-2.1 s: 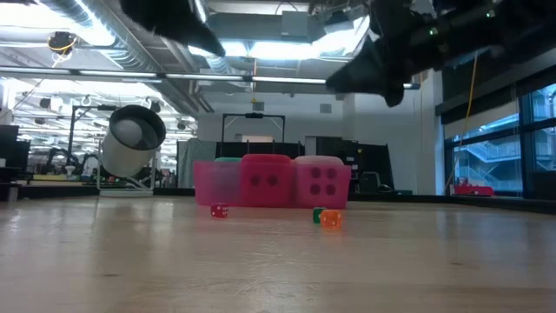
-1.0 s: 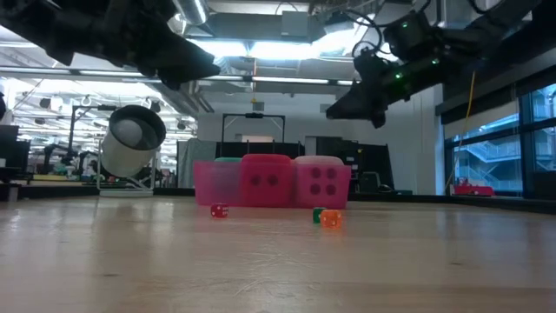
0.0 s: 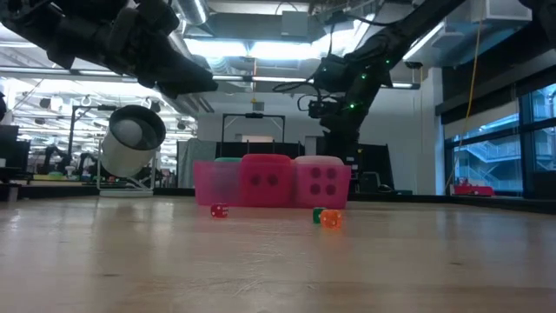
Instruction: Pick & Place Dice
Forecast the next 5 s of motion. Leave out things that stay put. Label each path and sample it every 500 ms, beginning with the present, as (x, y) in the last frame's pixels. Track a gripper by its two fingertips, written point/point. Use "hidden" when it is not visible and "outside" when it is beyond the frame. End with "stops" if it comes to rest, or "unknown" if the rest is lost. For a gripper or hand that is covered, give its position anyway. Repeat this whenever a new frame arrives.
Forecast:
robot's left gripper: (215, 87)/(211, 80) (215, 87)/(211, 80) (215, 87)/(211, 80) (215, 88)/(211, 81) (214, 90)/(211, 83) (210, 103)/(209, 100) (215, 89)/(214, 82) (222, 62)/(219, 46) (221, 20)/outside (225, 26)/(221, 4) (229, 18)/outside
robot's right gripper: (321, 168)/(322, 167) (321, 172)/(321, 172) (319, 175)/(320, 175) (319, 175)/(320, 175) (315, 170)/(318, 170) (300, 77)/(303, 83) (315, 24)/(314, 37) outside/(370, 14) outside/(405, 24) (425, 0)/(403, 26) outside/(384, 16)

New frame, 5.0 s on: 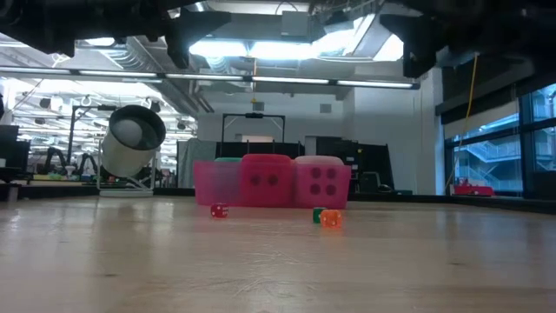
small red die: (219, 210) (219, 210) (219, 210) (219, 210) (219, 210) (219, 210) (219, 210) (219, 210) (219, 210) (220, 210) (236, 197)
robot's left gripper: (229, 18)/outside (230, 16)/outside (230, 17)/outside (231, 25)/(226, 4) (227, 87)/(224, 71) (234, 180)/(229, 180) (226, 202)/(220, 207) (221, 210)/(215, 213) (221, 210)/(215, 213) (222, 208)/(220, 209) (221, 209)/(219, 209)
robot's right gripper: outside/(381, 19) (369, 39)/(359, 52) (371, 62)/(361, 72) (395, 77)/(377, 91) (365, 106)/(351, 117) (348, 111)/(339, 121) stops

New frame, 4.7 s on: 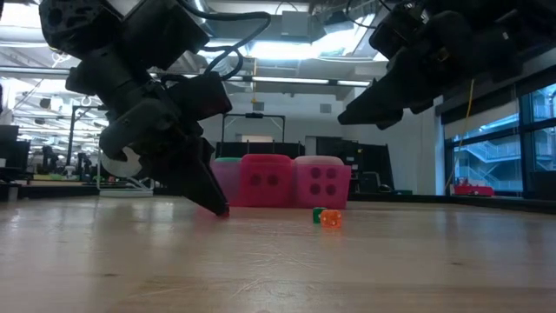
small red die: (222, 210) (245, 189) (265, 144) (261, 92) (255, 65) (251, 48) (248, 53) (248, 56) stops
robot's left gripper: (222, 208)/(221, 209) (233, 198)/(232, 198) (263, 153)/(262, 154) (263, 91)/(263, 92) (246, 47)/(246, 46) (253, 44)/(253, 45) (249, 48)/(249, 49) (249, 52)/(249, 52) (247, 55)/(247, 56) stops
robot's right gripper: (348, 111)/(339, 121) (348, 111)/(339, 121) (338, 90)/(332, 105) (320, 63)/(317, 82) (319, 13)/(311, 37) (292, 33)/(285, 58) (262, 48)/(257, 72) (250, 40)/(246, 64) (250, 39)/(245, 63) (248, 43)/(245, 59) (240, 46)/(239, 58)

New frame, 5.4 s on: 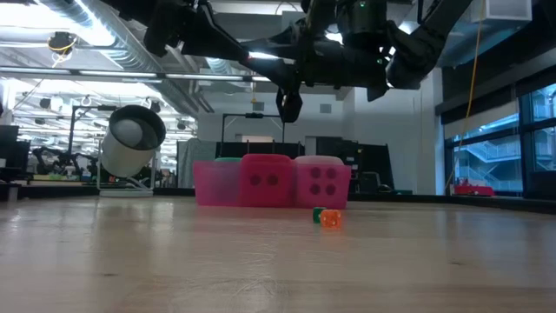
small red die: (245, 57) (245, 57) (246, 57) (247, 60) (259, 76) (286, 102) (319, 115) (326, 143) hidden hidden hidden
robot's left gripper: (245, 58)/(245, 58) (246, 56)/(246, 58) (246, 55)/(246, 57) (247, 39)/(247, 42) (228, 31)/(228, 34) (198, 25)/(195, 20) (192, 33)/(189, 27) (186, 43)/(183, 32) (189, 54)/(186, 44) stops
robot's right gripper: (240, 46)/(239, 56) (241, 48)/(239, 56) (241, 49)/(240, 56) (245, 56)/(243, 64) (249, 60)/(248, 67) (278, 97)/(279, 101) (313, 112)/(314, 113) (319, 142)/(320, 142) (321, 168)/(321, 167) (317, 174)/(318, 174) (317, 173)/(318, 172)

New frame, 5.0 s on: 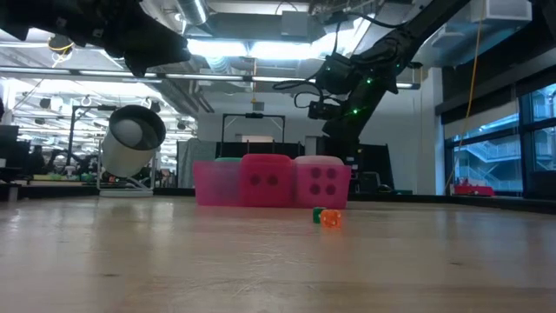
robot's left gripper: (189, 56)/(187, 46) (189, 56)/(187, 46) (189, 57)/(187, 46) (188, 56)/(185, 45) (191, 53)/(186, 39) (217, 88)/(212, 75) (267, 158)/(264, 156) (310, 194)/(306, 194) (317, 199)/(314, 201) (329, 225)/(327, 228) (317, 239)/(314, 243)
robot's right gripper: (317, 173)/(318, 172) (318, 174)/(320, 172) (314, 145)/(318, 144) (322, 92)/(322, 95) (366, 65)/(362, 75) (391, 103)/(375, 127) (393, 110)/(381, 134) (401, 92)/(393, 119) (403, 90)/(396, 117) stops

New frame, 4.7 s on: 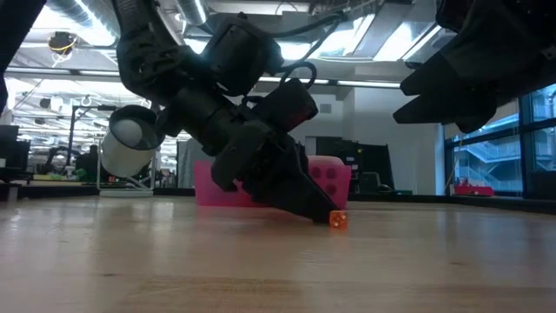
small green die: (320, 215) (320, 215) (320, 215) (319, 215) (318, 215) (288, 192) (276, 96) (276, 69) stops
robot's left gripper: (327, 227)/(325, 231) (310, 247)/(306, 251) (280, 272)/(274, 277) (271, 280)/(264, 285) (267, 282)/(265, 284) (270, 212)/(268, 212) (278, 84)/(277, 84) (273, 64)/(273, 65) (278, 55)/(278, 56) stops
robot's right gripper: (405, 91)/(398, 119) (406, 91)/(398, 120) (406, 91)/(398, 120) (406, 91)/(398, 120) (406, 91)/(398, 120) (404, 85)/(396, 115) (334, 33)/(332, 74) (299, 27)/(295, 65) (271, 43)/(269, 77) (270, 43)/(269, 76) (269, 43)/(268, 67)

